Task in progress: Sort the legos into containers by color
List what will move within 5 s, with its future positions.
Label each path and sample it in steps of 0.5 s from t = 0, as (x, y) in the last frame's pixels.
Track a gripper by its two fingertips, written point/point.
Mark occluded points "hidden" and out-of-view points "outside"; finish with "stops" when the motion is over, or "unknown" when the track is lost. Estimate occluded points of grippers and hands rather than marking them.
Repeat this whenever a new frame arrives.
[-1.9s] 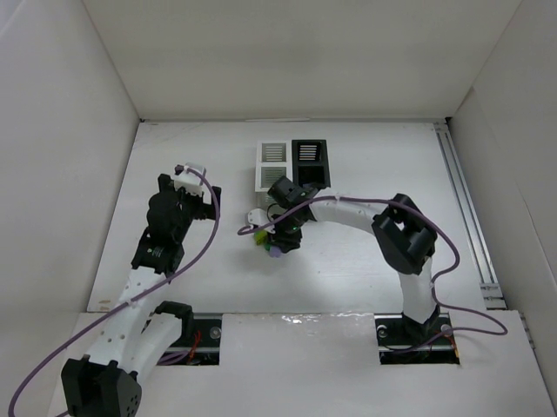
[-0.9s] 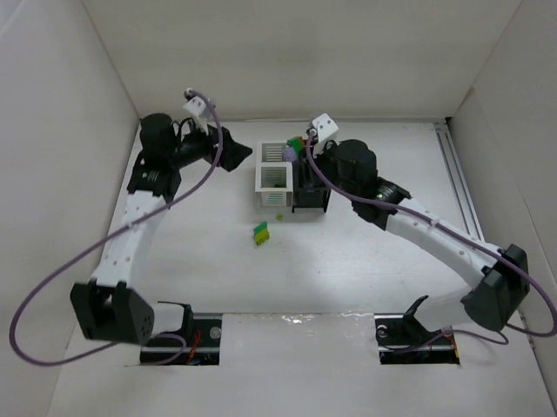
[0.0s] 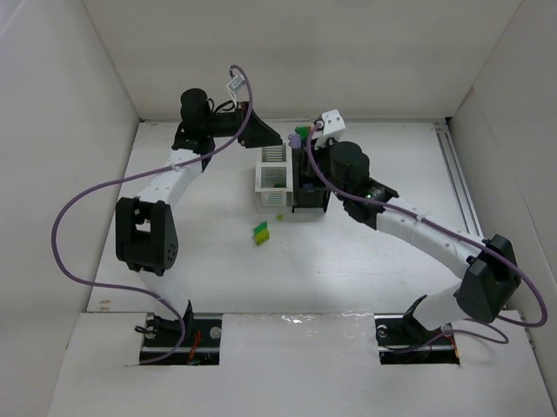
light purple lego: (294, 140) (292, 139) hidden hidden hidden hidden (308, 181) (305, 187) stops
green lego brick: (302, 132) (299, 130) (292, 133) (314, 136) (337, 140) (347, 144) (349, 151) (343, 166) (326, 180) (314, 159) (306, 159)
orange lego plate: (309, 131) (306, 129) hidden hidden (354, 141) (355, 143) (356, 150) (349, 164) (331, 177) (319, 156) (312, 158)
green lego brick: hidden hidden hidden hidden (347, 150) (348, 152) (351, 159) (352, 167) hidden (322, 166) (310, 168)
robot's left gripper: (280, 135)/(282, 140) (286, 133)/(292, 138) (290, 140)/(291, 142) (286, 139)/(287, 141) (302, 137)/(305, 139) (302, 164)/(306, 168) (308, 164)/(323, 179) (287, 142)/(302, 156) (292, 149)/(303, 168) (284, 149)/(298, 163) (290, 123)/(302, 135)
robot's right gripper: (297, 148)/(308, 144) (293, 147)/(304, 143) (289, 149)/(299, 145) (317, 136)/(328, 135) (343, 151)/(353, 149) (340, 158)/(350, 154) (347, 162)/(357, 158) (347, 181)/(355, 173) (336, 191)/(338, 181) (316, 172)/(323, 162) (306, 173)/(316, 167)

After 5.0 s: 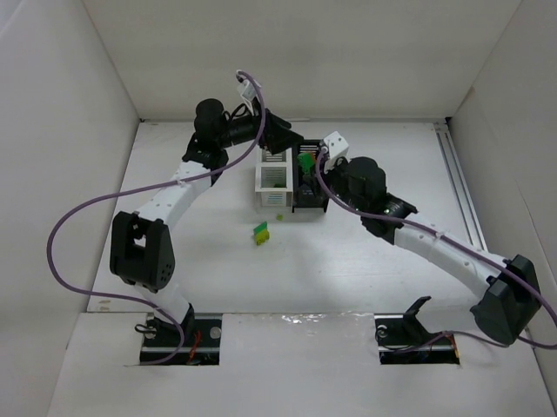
green lego brick: (305, 161) (307, 145) (306, 139) (305, 136) (304, 134) (304, 130) (299, 129) hidden (276, 182) stops
orange lego plate: (312, 159) (314, 144) (312, 138) (311, 136) (310, 134) (313, 131) (325, 134) (355, 143) (357, 140) (346, 139) (335, 154)
green lego brick: (310, 169) (311, 155) (311, 149) (311, 147) (311, 145) (313, 142) (315, 141) hidden hidden (339, 149) (335, 165)
robot's left gripper: (290, 124)/(303, 137) (295, 133)/(302, 142) (301, 133)/(305, 145) (304, 131)/(306, 140) (307, 136)/(308, 140) (310, 133)/(311, 137) (305, 136)/(307, 139) (273, 143)/(275, 147) (280, 170)/(284, 175) (271, 168)/(283, 177) (267, 154)/(273, 167)
robot's right gripper: (305, 174)/(314, 168) (308, 156)/(318, 152) (301, 154)/(312, 149) (300, 154)/(310, 149) (298, 150)/(308, 145) (305, 145)/(315, 142) (315, 147)/(325, 145) (344, 156)/(355, 155) (347, 151)/(358, 150) (337, 154)/(347, 151) (334, 169)/(340, 162)

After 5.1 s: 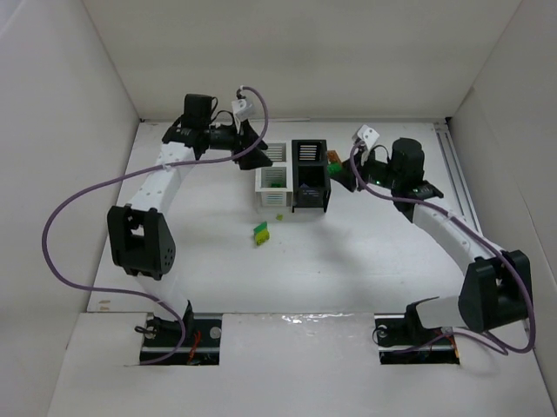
orange lego plate: (333, 157) (309, 182) (301, 185) (296, 179) (290, 178) (288, 172) (285, 162) (271, 126) (280, 123) stops
green lego brick: (334, 168) (314, 190) (306, 193) (301, 187) (295, 186) (294, 182) (292, 172) (280, 132) (289, 126) (284, 122) (285, 121)
robot's left gripper: (269, 148)/(273, 162) (277, 171)/(278, 182) (288, 167)/(287, 179) (289, 170)/(287, 185) (291, 170)/(289, 181) (291, 174)/(290, 178) (286, 161)/(285, 165) (271, 125)/(273, 129) (276, 121)/(280, 124) stops
robot's right gripper: (331, 173)/(336, 166) (314, 197)/(315, 188) (308, 200)/(308, 191) (303, 195)/(303, 186) (296, 195)/(295, 185) (291, 190)/(291, 181) (302, 196)/(306, 176) (305, 158)/(311, 155) (298, 123)/(301, 131) (294, 125)/(295, 134) (292, 119)/(292, 129)

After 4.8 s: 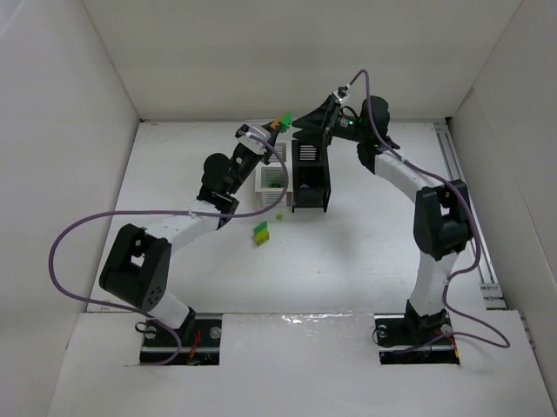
orange lego plate: (278, 122) (277, 121) (276, 119) (276, 117) (272, 112) (241, 104) (212, 105) (215, 119) (228, 132) (271, 129) (294, 138)
green lego brick: (285, 122) (284, 121) (284, 119) (284, 117) (284, 114) (299, 130) (269, 163) (270, 174) (273, 181) (277, 183) (278, 183)
robot's left gripper: (276, 122)/(280, 125) (274, 122)/(278, 124) (280, 125)/(284, 127) (280, 123)/(285, 126) (271, 115)/(276, 116) (241, 106)/(246, 107) (208, 106)/(212, 106) (210, 119)/(214, 119) (225, 129)/(229, 130) (265, 115)/(267, 117) (295, 139)/(297, 140)
robot's right gripper: (292, 124)/(293, 134) (292, 118)/(292, 128) (289, 120)/(289, 130) (288, 120)/(288, 128) (284, 114)/(283, 122) (297, 127)/(296, 133) (270, 166)/(274, 162) (270, 179)/(275, 173) (269, 178)/(280, 166) (316, 126)/(335, 116) (328, 142)/(348, 135)

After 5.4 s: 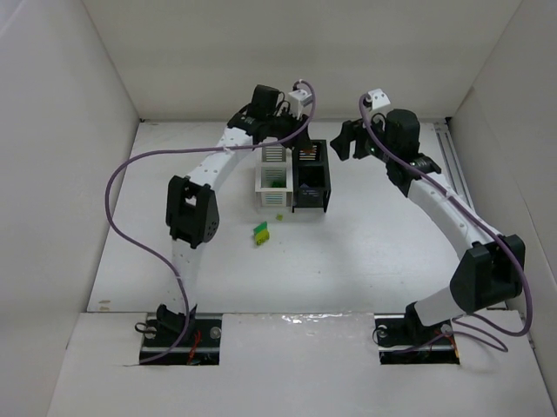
robot's left gripper: (306, 142)/(312, 146) (275, 112)/(296, 121) (185, 100)/(219, 108) (176, 152)/(209, 156) (170, 157)/(204, 159) (167, 160)/(202, 160) (167, 161)/(202, 161) (166, 160)/(200, 158) (165, 160)/(199, 156) (164, 173)/(194, 172) (208, 174)/(223, 178)
robot's right gripper: (331, 142)/(351, 134) (334, 173)/(344, 160) (287, 228)/(287, 215) (276, 240)/(267, 220) (283, 237)/(267, 219) (279, 243)/(263, 225) (272, 246)/(257, 227) (268, 239)/(258, 225) (267, 241)/(260, 231) (261, 225)/(257, 212) (264, 191)/(266, 176)

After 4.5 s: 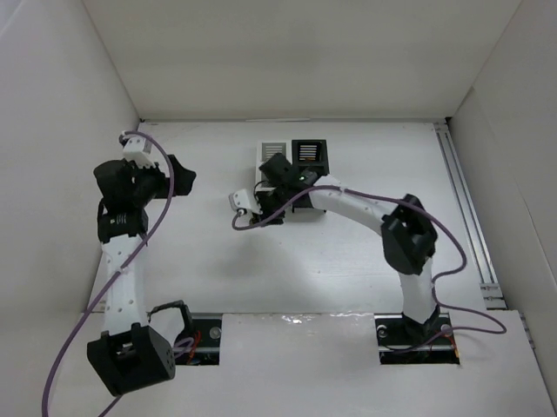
lime lego brick: hidden hidden hidden (250, 187) (247, 186) (244, 185) (243, 183) (243, 181) (239, 165) (238, 155) (238, 149)
flat green lego plate: hidden hidden hidden hidden hidden hidden hidden hidden (244, 156) (242, 144) (241, 138)
robot's left gripper: (164, 173)/(194, 172) (208, 174)/(223, 178) (233, 175)/(242, 180) (242, 173)/(250, 177) (250, 171)/(255, 175) (251, 171)/(255, 174) (252, 172)/(255, 174) (251, 169)/(254, 171) (240, 150)/(243, 154) (240, 138)/(241, 138) (239, 134)/(239, 134)
robot's right gripper: (261, 225)/(257, 212) (264, 191)/(266, 176) (262, 190)/(263, 175) (256, 190)/(256, 175) (251, 189)/(251, 173) (249, 188)/(249, 173) (248, 186)/(248, 170) (252, 193)/(254, 169) (273, 171)/(282, 154) (255, 161)/(254, 157) (249, 164)/(246, 159)

